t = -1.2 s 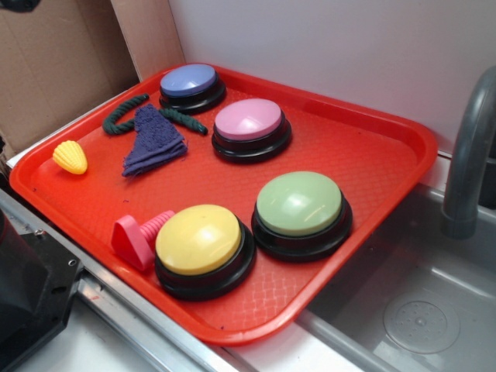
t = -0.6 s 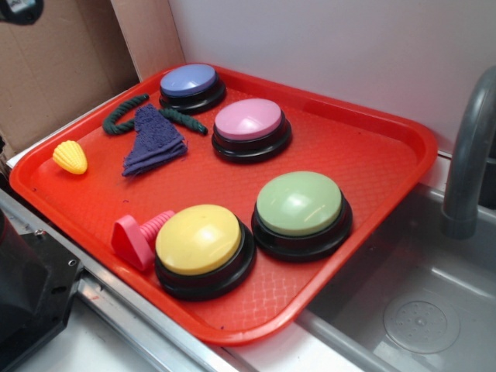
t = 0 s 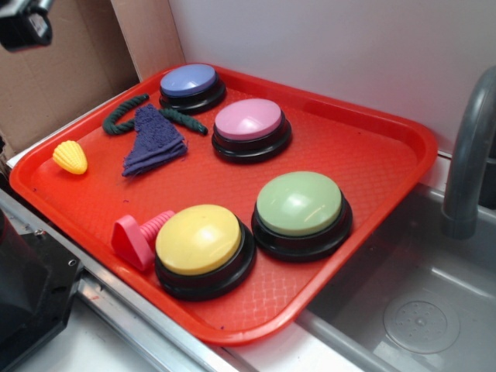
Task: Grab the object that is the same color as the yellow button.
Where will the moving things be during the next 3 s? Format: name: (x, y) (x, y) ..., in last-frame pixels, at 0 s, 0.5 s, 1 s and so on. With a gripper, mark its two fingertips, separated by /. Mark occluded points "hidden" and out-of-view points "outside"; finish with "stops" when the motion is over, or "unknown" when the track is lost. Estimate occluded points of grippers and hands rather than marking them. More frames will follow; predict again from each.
yellow toy seashell: (71, 157) (71, 157) (71, 157) (71, 157) (71, 157) (67, 157) (57, 133)
robot's right gripper: outside/(32, 45) outside/(41, 83) outside/(53, 113) (30, 155)/(83, 135) (48, 170)/(99, 151) (54, 170)/(92, 154) (46, 143)/(86, 133)

